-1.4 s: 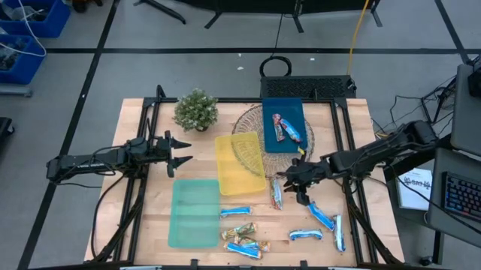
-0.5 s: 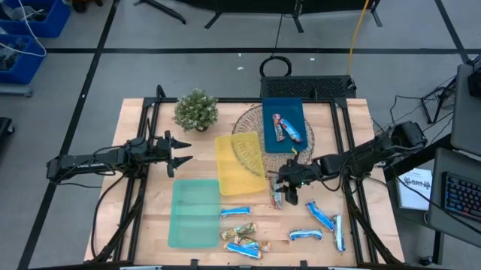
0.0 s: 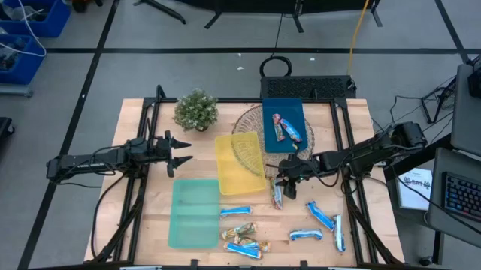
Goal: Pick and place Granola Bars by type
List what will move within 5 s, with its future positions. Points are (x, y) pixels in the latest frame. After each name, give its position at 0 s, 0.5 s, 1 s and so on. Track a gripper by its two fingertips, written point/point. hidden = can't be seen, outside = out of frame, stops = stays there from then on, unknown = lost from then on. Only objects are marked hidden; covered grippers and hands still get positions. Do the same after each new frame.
multicolored granola bar: (276, 194) (275, 194) (275, 194) (274, 193) (274, 192) (273, 191) (273, 189) (275, 185) (276, 180) (277, 171) (277, 157)
robot's right gripper: (276, 184)/(277, 177) (272, 188)/(273, 182) (272, 188)/(272, 182) (268, 186)/(269, 180) (269, 183)/(269, 183) (268, 183)/(268, 183) (274, 178)/(274, 178) (276, 175)/(276, 175) (279, 173)/(279, 173) (280, 162)/(280, 162) (279, 153)/(279, 153)

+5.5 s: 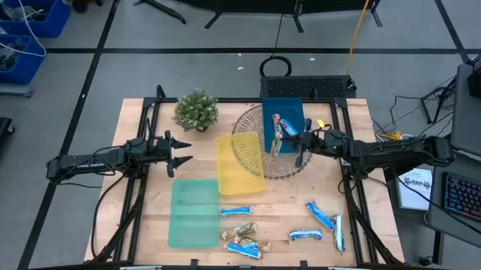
multicolored granola bar: (277, 144) (280, 130) (282, 126) (285, 123) (286, 123) (285, 127) (285, 132) stops
robot's right gripper: (280, 138)/(280, 138) (284, 124)/(284, 124) (288, 117)/(288, 117) (288, 116)/(288, 116) (290, 114)/(290, 114) (287, 121)/(287, 121) (289, 125)/(289, 125) (289, 127)/(289, 127) (289, 127)/(289, 126) (283, 134)/(285, 128) (284, 170)/(283, 164)

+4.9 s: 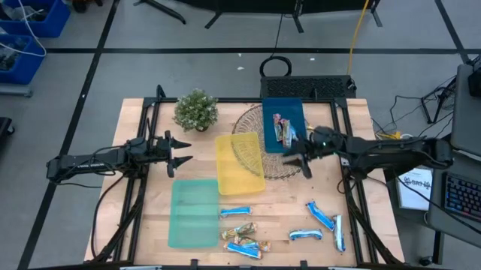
blue and white granola bar: (339, 232) (339, 232) (339, 232) (339, 232) (339, 232) (337, 232) (332, 231) (313, 222) stops
blue granola bar: (321, 216) (321, 216) (321, 216) (321, 216) (321, 216) (319, 215) (316, 214) (304, 208) stops
curved blue and white granola bar: (306, 234) (306, 234) (306, 234) (306, 234) (306, 234) (306, 234) (306, 234) (295, 234) stops
robot's right gripper: (282, 163)/(281, 157) (290, 187)/(288, 182) (301, 213)/(301, 212) (313, 231)/(313, 231) (342, 243)/(342, 243) (349, 234)/(349, 234) (337, 229)/(337, 229) (317, 214)/(317, 214) (320, 209)/(322, 208) (328, 213)/(333, 207) (316, 210)/(322, 205)

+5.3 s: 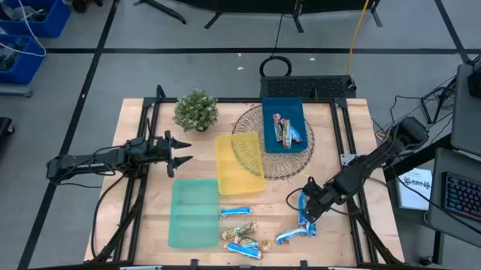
blue and white granola bar: (311, 220) (312, 218) (313, 215) (310, 210) (292, 196) (269, 181) (259, 174) stops
robot's left gripper: (191, 146)/(193, 157) (191, 146)/(193, 157) (191, 146)/(193, 157) (191, 146)/(193, 157) (191, 146)/(193, 157) (191, 146)/(193, 157) (191, 146)/(193, 157) (188, 134)/(191, 146) (183, 124)/(187, 131) (196, 138)/(197, 145) (228, 149)/(230, 162)
robot's right gripper: (310, 215)/(315, 210) (310, 213)/(314, 210) (312, 211)/(312, 211) (311, 205)/(311, 205) (290, 189)/(290, 189) (265, 173)/(265, 173) (256, 167)/(256, 167) stops

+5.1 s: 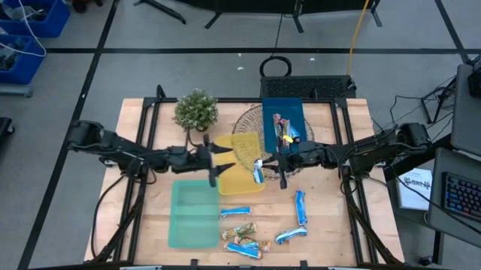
blue and white granola bar: (259, 171) (258, 171) (258, 171) (258, 171) (258, 169) (258, 167) (258, 167) (255, 165) (249, 163) (241, 163) (234, 161)
robot's left gripper: (233, 149)/(236, 163) (249, 155)/(250, 168) (257, 157)/(258, 170) (256, 153)/(258, 165) (257, 159)/(257, 160) (257, 159)/(257, 159) (257, 160)/(258, 160) (256, 157)/(256, 158) (246, 153)/(246, 153) (241, 154)/(241, 154) (231, 151)/(231, 151)
robot's right gripper: (256, 165)/(256, 165) (256, 165)/(256, 165) (256, 165)/(256, 165) (256, 165)/(256, 165) (256, 163)/(256, 162) (259, 161)/(259, 160) (259, 166)/(259, 157) (263, 169)/(263, 156) (280, 165)/(280, 153) (293, 158)/(294, 147) (294, 159)/(295, 148)

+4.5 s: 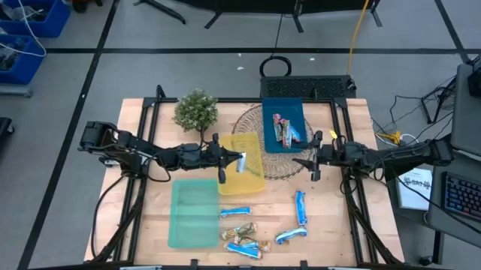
blue and white granola bar: (241, 163) (234, 161) (229, 161) stops
robot's left gripper: (241, 154)/(241, 154) (231, 151)/(231, 151) (227, 148)/(230, 152) (226, 144)/(231, 156) (207, 135)/(212, 146) (201, 142)/(205, 153) (196, 136)/(201, 146) (191, 137)/(195, 147) (192, 147)/(193, 160) stops
robot's right gripper: (293, 158)/(294, 147) (294, 159)/(295, 148) (294, 159)/(295, 148) (294, 159)/(295, 148) (294, 160)/(294, 149) (294, 160)/(294, 149) (294, 160)/(294, 149) (294, 160)/(294, 149) (293, 166)/(292, 157) (297, 186)/(297, 180) (304, 198)/(305, 193)

